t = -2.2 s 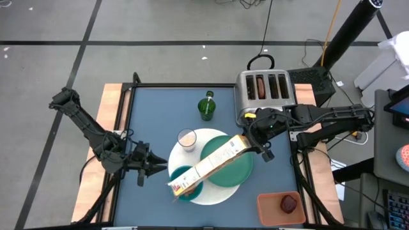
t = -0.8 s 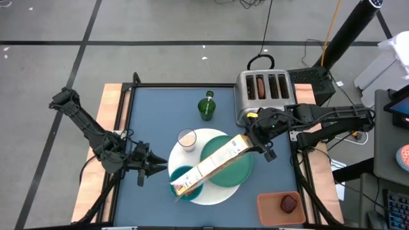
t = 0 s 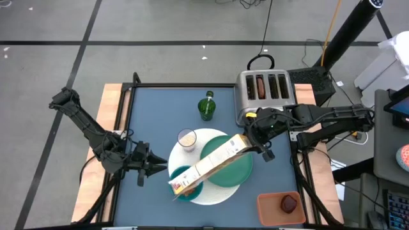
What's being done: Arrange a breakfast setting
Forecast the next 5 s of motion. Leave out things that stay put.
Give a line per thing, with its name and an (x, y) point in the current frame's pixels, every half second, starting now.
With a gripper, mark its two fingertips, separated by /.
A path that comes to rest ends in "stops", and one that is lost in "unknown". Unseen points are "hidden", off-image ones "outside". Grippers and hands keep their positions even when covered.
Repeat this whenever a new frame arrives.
cereal box: (210, 165) (209, 165) (210, 165) (211, 163) (211, 163) (210, 163) (210, 164) (212, 162) (219, 150) (229, 131) (240, 130)
robot's left gripper: (167, 162)/(167, 167) (167, 162)/(167, 167) (167, 162)/(167, 167) (167, 162)/(167, 167) (167, 162)/(167, 167) (167, 162)/(167, 167) (167, 162)/(167, 167) (167, 162)/(167, 167) (167, 162)/(167, 167) (169, 157)/(169, 162) (172, 152)/(172, 158)
robot's right gripper: (241, 151)/(237, 142) (240, 150)/(236, 142) (242, 151)/(237, 142) (242, 150)/(237, 141) (243, 151)/(239, 142) (243, 151)/(239, 143) (242, 151)/(238, 142) (244, 150)/(239, 141) (249, 139)/(246, 129) (253, 127)/(251, 115) (260, 130)/(258, 118)

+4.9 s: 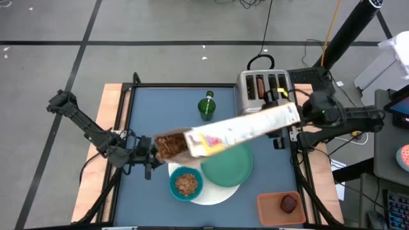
cereal box: (240, 130) (243, 128) (246, 127) (250, 125) (250, 125) (250, 124) (250, 123) (250, 124) (245, 122) stops
robot's left gripper: (171, 152)/(172, 158) (176, 151)/(177, 157) (183, 140)/(185, 145) (186, 130)/(188, 138) (185, 122)/(189, 136) (199, 123)/(205, 139) (219, 125)/(227, 143) (233, 126)/(238, 146) (233, 120)/(239, 140) stops
robot's right gripper: (256, 130)/(253, 118) (266, 132)/(264, 121) (266, 134)/(263, 125) (262, 136)/(260, 126) (262, 136)/(260, 126) (262, 136)/(260, 126) (262, 136)/(260, 126) (262, 136)/(260, 126) (256, 134)/(254, 125) stops

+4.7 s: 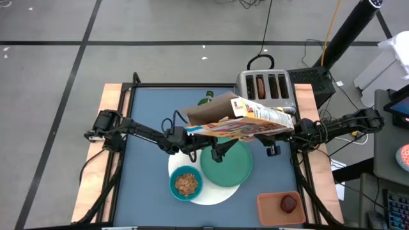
cereal box: (242, 120) (242, 121) (240, 118) (240, 117) (240, 117) (236, 116) (208, 88) (179, 74) (157, 83) (147, 88) (143, 84)
robot's left gripper: (233, 120)/(238, 139) (233, 122)/(237, 136) (234, 126)/(236, 132) (234, 126)/(236, 132) (234, 127)/(236, 133) (231, 125)/(233, 131) (204, 102)/(208, 108) (169, 89)/(175, 93) (153, 100)/(158, 102) (145, 101)/(150, 102) (143, 99)/(148, 99)
robot's right gripper: (255, 134)/(254, 125) (253, 135)/(252, 126) (253, 135)/(252, 126) (253, 136)/(252, 125) (254, 141)/(251, 121) (252, 142)/(249, 122) stops

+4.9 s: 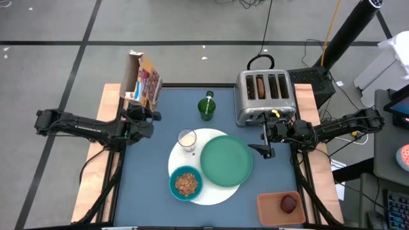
robot's left gripper: (143, 99)/(148, 100) (143, 101)/(148, 101) (144, 103)/(148, 104) (144, 104)/(149, 104) (145, 104)/(149, 104) (143, 104)/(152, 105) (140, 103)/(154, 104) (140, 103)/(154, 105) (142, 101)/(156, 103) (140, 96)/(154, 97) (138, 90)/(153, 92)

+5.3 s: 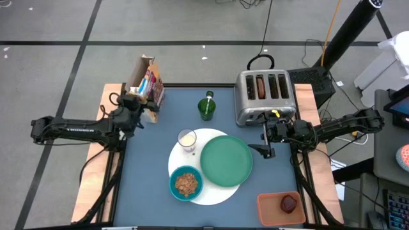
robot's left gripper: (137, 87)/(152, 89) (134, 83)/(149, 85) (131, 80)/(146, 81) (128, 79)/(143, 79) (124, 75)/(138, 75) (125, 68)/(142, 73) (147, 85)/(159, 99) (162, 105)/(169, 122) (174, 116)/(181, 134) stops
robot's right gripper: (249, 144)/(246, 124) (249, 144)/(246, 124) (249, 144)/(246, 124) (249, 144)/(247, 124) (249, 144)/(247, 124) (249, 144)/(246, 124) (250, 143)/(247, 124) (254, 135)/(250, 116) (240, 105)/(251, 92) (256, 78)/(270, 71) (257, 73)/(271, 67)

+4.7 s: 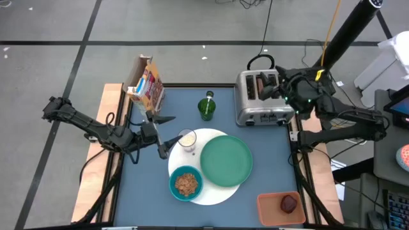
robot's right gripper: (261, 72)/(275, 66) (253, 77)/(265, 72) (254, 81)/(267, 75) (255, 85)/(267, 79) (254, 86)/(266, 80) (255, 86)/(267, 80) (256, 87)/(264, 83) (256, 86)/(261, 84) (259, 85)/(261, 83) (260, 84)/(261, 84) (263, 80)/(264, 79)

